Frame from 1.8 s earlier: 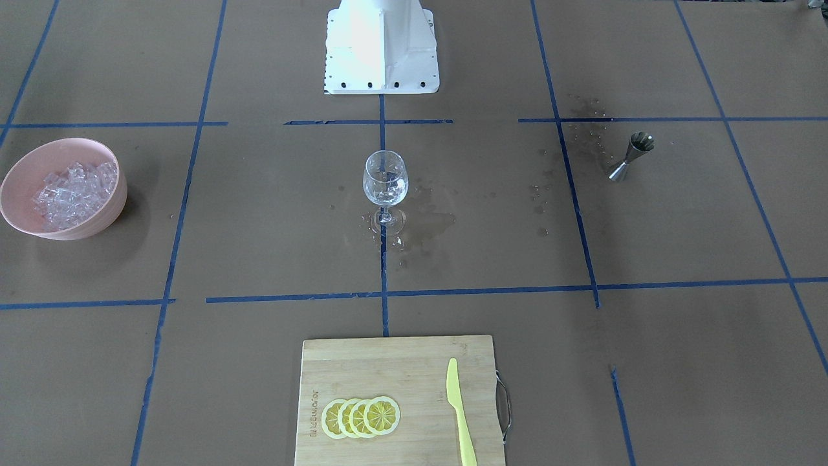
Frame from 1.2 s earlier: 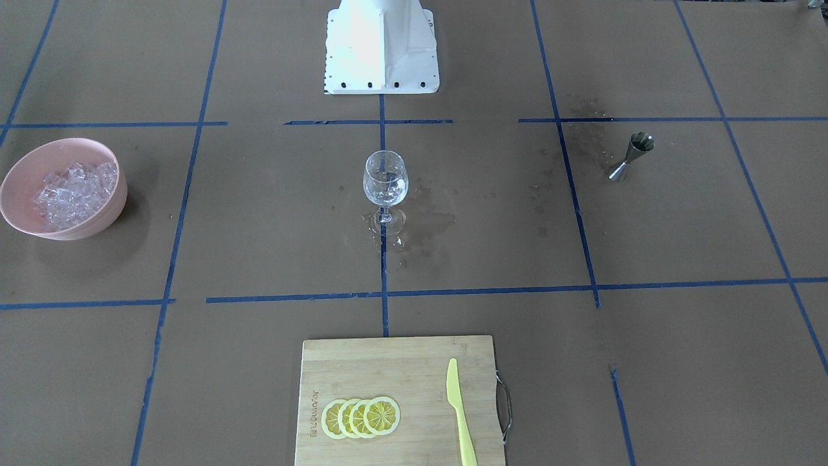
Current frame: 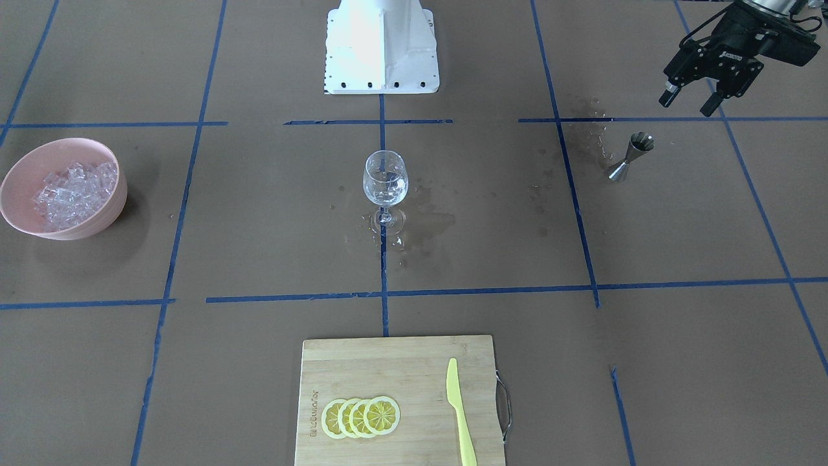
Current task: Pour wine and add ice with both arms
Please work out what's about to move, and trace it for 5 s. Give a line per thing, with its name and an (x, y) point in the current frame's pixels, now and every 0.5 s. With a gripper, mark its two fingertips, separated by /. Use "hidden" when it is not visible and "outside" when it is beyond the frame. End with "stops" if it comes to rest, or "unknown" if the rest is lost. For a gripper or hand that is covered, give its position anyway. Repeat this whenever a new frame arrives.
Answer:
robot's left gripper: (705, 114)/(666, 105) (681, 115)/(643, 109) (670, 114)/(633, 112) (669, 117)/(633, 118) (644, 121)/(607, 126) (653, 130)/(616, 136) (647, 142)/(610, 148) (649, 150)/(612, 156) (655, 158)/(620, 164) (657, 166)/(623, 173) (649, 171)/(619, 177)

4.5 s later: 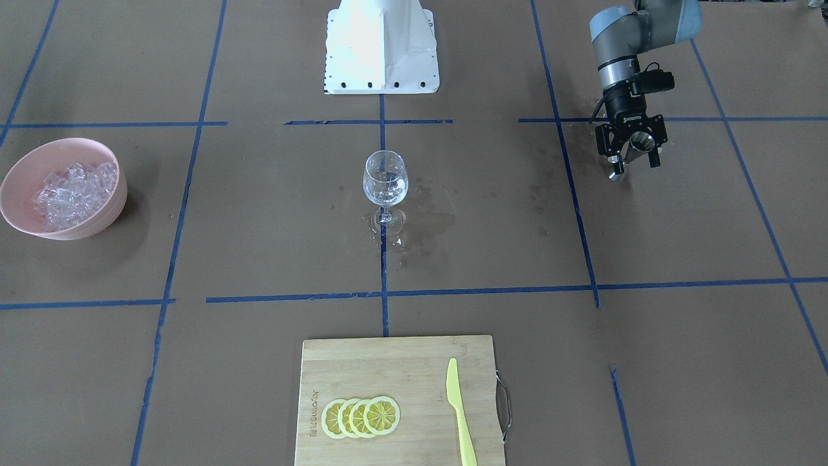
steel jigger: (631, 155) (631, 155) (631, 155) (631, 155) (631, 155) (632, 155) (632, 155) (633, 155) (640, 151) (647, 146) (628, 143)
robot's left gripper: (656, 167)/(622, 174) (649, 171)/(620, 177) (645, 174)/(624, 178) (646, 175)/(627, 178) (644, 175)/(627, 178) (643, 175)/(626, 178) (641, 174)/(625, 177) (636, 175)/(627, 176) (644, 171)/(636, 173) (660, 167)/(651, 169) (637, 167)/(627, 168)

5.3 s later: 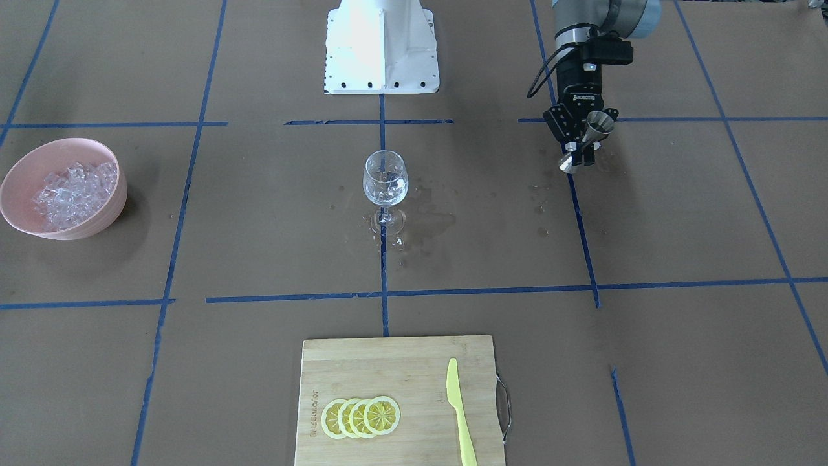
steel jigger: (587, 141) (550, 137) (513, 133) (475, 130) (465, 136) (455, 142) (445, 149) (440, 153) (435, 157) (432, 162) (429, 166)
robot's left gripper: (592, 166)/(582, 166) (538, 159)/(527, 158) (490, 159)/(479, 158) (479, 158)/(467, 157) (474, 164)/(462, 163) (469, 174)/(456, 174) (453, 178)/(441, 178) (449, 180)/(438, 181) (445, 183)/(434, 185) (441, 192)/(432, 194) (434, 195)/(427, 197)

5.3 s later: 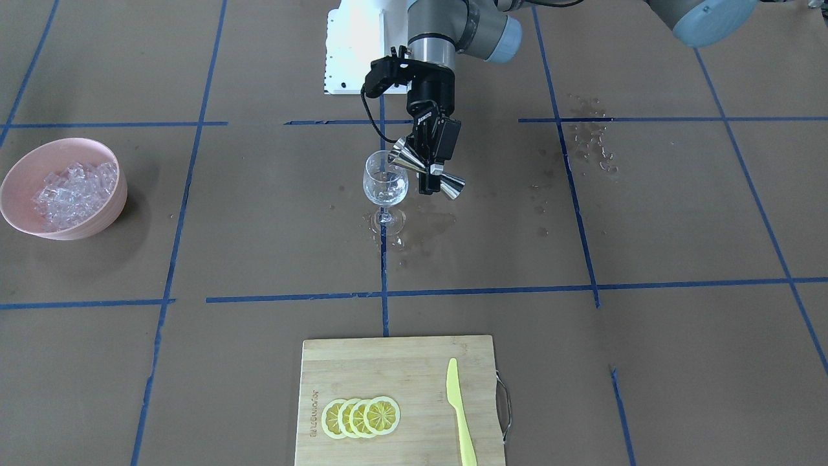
steel jigger: (427, 170) (428, 167) (429, 164) (430, 162) (431, 159) (432, 151) (466, 144) (526, 144) (585, 145) (624, 141) (639, 138)
robot's left gripper: (434, 194)/(427, 196) (435, 191)/(430, 193) (435, 187)/(432, 190) (438, 183)/(436, 187) (439, 182)/(439, 186) (438, 176)/(436, 180) (456, 163)/(449, 168) (510, 173)/(501, 177) (585, 175)/(575, 179) (644, 162)/(632, 165) (645, 164)/(631, 164)
robot's right gripper: outside outside outside outside outside outside outside outside outside outside (9, 190)/outside

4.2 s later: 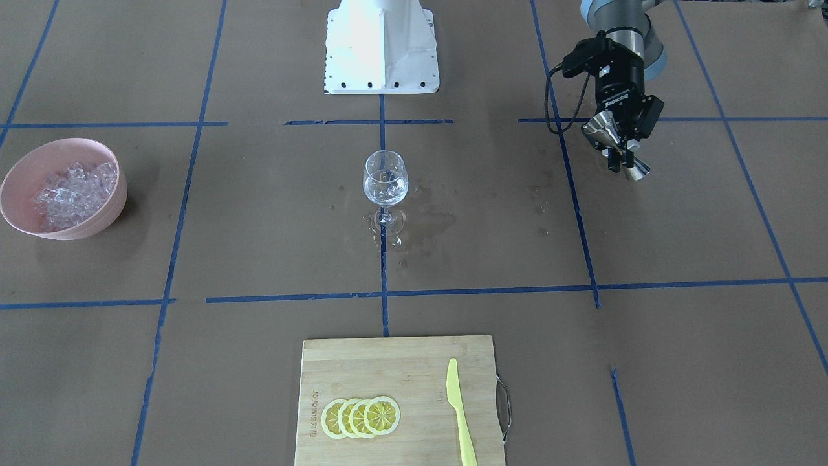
steel jigger: (615, 145) (632, 138) (646, 138) (647, 139) (645, 140) (644, 140) (643, 140) (642, 140) (641, 141) (640, 145) (638, 153)
clear ice cube: (57, 190) (57, 190) (57, 190) (57, 190) (57, 190) (57, 190) (57, 190) (57, 190) (57, 189) (57, 183) (58, 171)
robot's left gripper: (624, 168)/(613, 172) (643, 162)/(630, 164) (650, 164)/(637, 164) (646, 165)/(634, 164) (645, 166)/(633, 164) (642, 166)/(630, 164) (641, 166)/(629, 164) (641, 166)/(629, 164) (641, 166)/(629, 164) (640, 172)/(629, 170) (645, 187)/(634, 185)
robot's right gripper: outside outside (45, 193)/outside (81, 198)/(32, 199) (85, 201)/(38, 202) (88, 200)/(50, 200) (85, 197)/(54, 197) (79, 197)/(59, 197) (74, 196)/(62, 197) (64, 178)/(51, 179) (64, 165)/(51, 167)

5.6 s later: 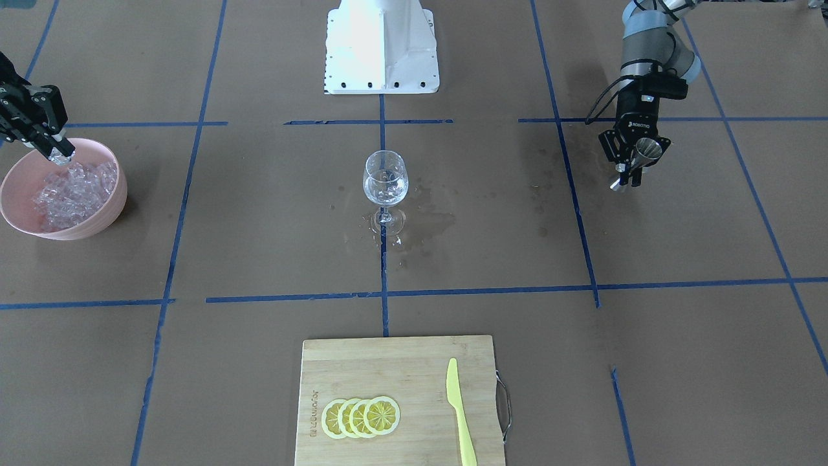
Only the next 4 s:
steel jigger: (637, 163) (623, 169) (610, 174) (597, 180) (598, 182) (600, 184) stops
clear ice cube: (60, 157) (61, 157) (63, 157) (65, 158) (65, 158) (65, 158) (66, 159) (72, 161) (78, 164)
robot's left gripper: (637, 186)/(627, 185) (605, 194)/(596, 192) (591, 198)/(581, 197) (596, 202)/(586, 200) (600, 206)/(590, 204) (601, 206)/(591, 205) (606, 207)/(590, 205) (616, 205)/(581, 200) (622, 195)/(579, 188)
robot's right gripper: (71, 155)/(58, 158) (74, 155)/(61, 159) (75, 155)/(62, 159) (75, 155)/(62, 159) (75, 155)/(62, 159) (75, 156)/(62, 159) (77, 155)/(64, 159) (83, 157)/(70, 161) (90, 161)/(77, 165)

